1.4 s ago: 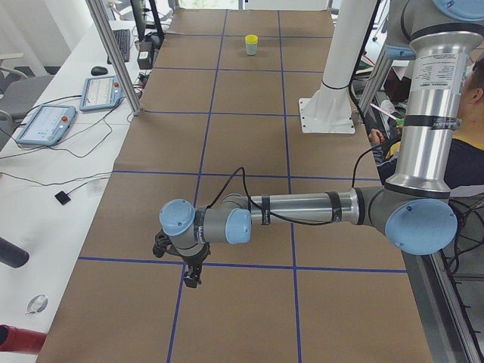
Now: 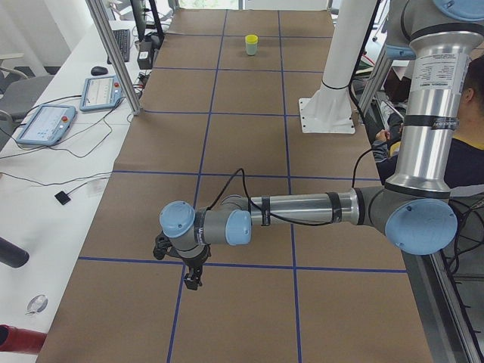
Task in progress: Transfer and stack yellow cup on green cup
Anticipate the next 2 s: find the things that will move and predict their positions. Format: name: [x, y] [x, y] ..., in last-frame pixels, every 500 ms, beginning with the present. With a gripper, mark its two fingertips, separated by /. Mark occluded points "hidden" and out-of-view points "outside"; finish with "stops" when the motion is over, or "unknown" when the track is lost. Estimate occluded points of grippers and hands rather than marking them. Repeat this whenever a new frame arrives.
robot's left gripper: [199, 284]/[208, 257] [199, 283]/[208, 257] [194, 276]/[204, 250] [189, 272]/[201, 247] [188, 273]/[200, 248]

